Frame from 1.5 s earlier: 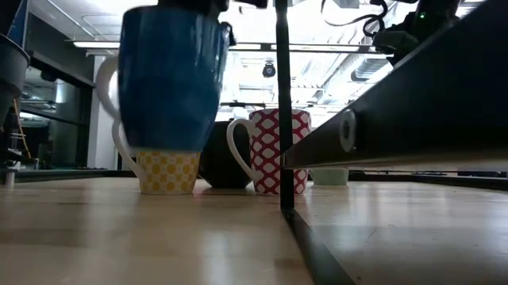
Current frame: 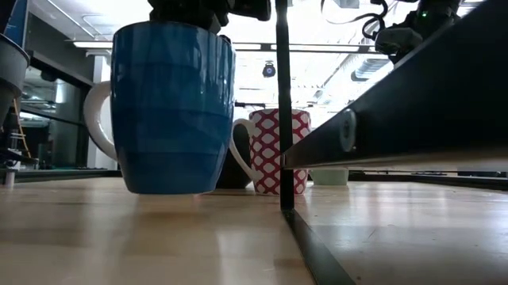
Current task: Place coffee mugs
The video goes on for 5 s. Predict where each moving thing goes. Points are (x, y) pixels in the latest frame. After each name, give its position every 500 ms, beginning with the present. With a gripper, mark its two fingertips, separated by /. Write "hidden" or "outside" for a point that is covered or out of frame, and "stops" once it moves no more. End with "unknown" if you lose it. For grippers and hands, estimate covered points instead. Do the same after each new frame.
blue mug with white handle: (166, 108) (162, 115) (157, 122) (160, 128) (166, 133) (171, 138) stops
left gripper: (188, 79)/(195, 84) (184, 85)/(192, 90) (180, 91)/(188, 96) (182, 92)/(190, 96) (187, 89)/(196, 93) (192, 81)/(200, 83) (171, 54)/(175, 52) (124, 48)/(129, 46) (106, 57)/(110, 55) (93, 60)/(97, 59) (82, 73)/(86, 70)
right gripper: (393, 95)/(414, 97) (393, 95)/(414, 96) (394, 94)/(414, 96) (394, 94)/(414, 96) (394, 94)/(414, 96) (393, 94)/(414, 95) (364, 79)/(379, 84) (310, 76)/(316, 85) (290, 108)/(298, 114) (288, 123)/(299, 127) (284, 129)/(298, 132)

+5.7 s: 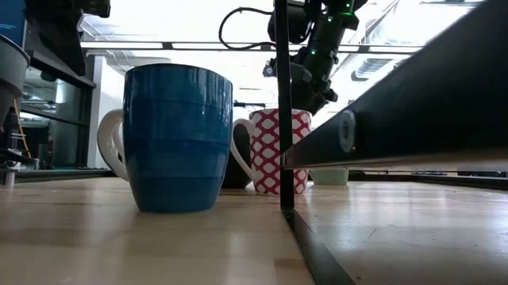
red and white patterned mug: (275, 152) (275, 152) (279, 152) (285, 151) (292, 151) stops
pink mug: hidden hidden hidden hidden (296, 71) (335, 16) hidden hidden hidden hidden hidden
left gripper: (81, 77)/(85, 74) (88, 73)/(92, 71) (91, 72)/(95, 70) (93, 71)/(97, 69) (97, 70)/(101, 68) stops
right gripper: (282, 131)/(297, 135) (288, 146)/(299, 148) (291, 152)/(299, 153) (295, 125)/(302, 126) (301, 80)/(307, 82) outside outside outside outside outside outside

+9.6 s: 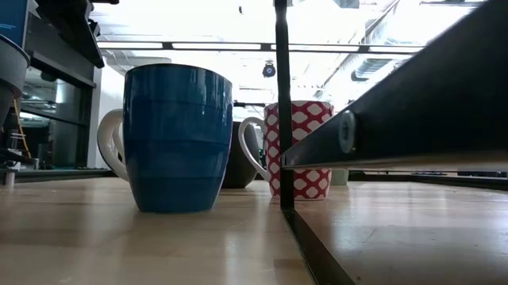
pale green mug: (328, 165) (328, 165) (328, 165) (328, 165) (328, 165) (328, 165) (328, 165) hidden (390, 17) hidden hidden
right gripper: outside outside (371, 40)/(385, 43) (328, 74)/(338, 78) (314, 114)/(325, 117) (312, 149)/(323, 151) (314, 149)/(321, 149) (340, 80)/(346, 82) (375, 4)/(382, 6) outside outside

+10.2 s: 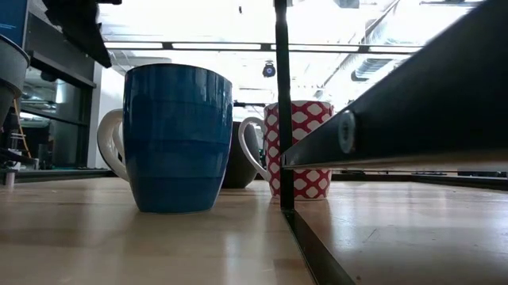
black rounded mug: (228, 154) (228, 154) (228, 154) (228, 154) (228, 154) (232, 154) (235, 154) (234, 153) (239, 115) (300, 53) (373, 2)
left gripper: (107, 69)/(112, 66) (133, 65)/(138, 62) (123, 54)/(128, 47) (109, 51)/(115, 42) (110, 51)/(117, 42) (110, 51)/(117, 42) (110, 51)/(117, 42) (110, 51)/(117, 42) (110, 51)/(115, 42) stops
right gripper: outside (266, 24)/(274, 29) (232, 64)/(243, 69) (220, 98)/(232, 102) (217, 131)/(232, 135) (221, 143)/(231, 146) (224, 151)/(230, 153) (223, 151)/(229, 152) (231, 112)/(237, 113) outside outside

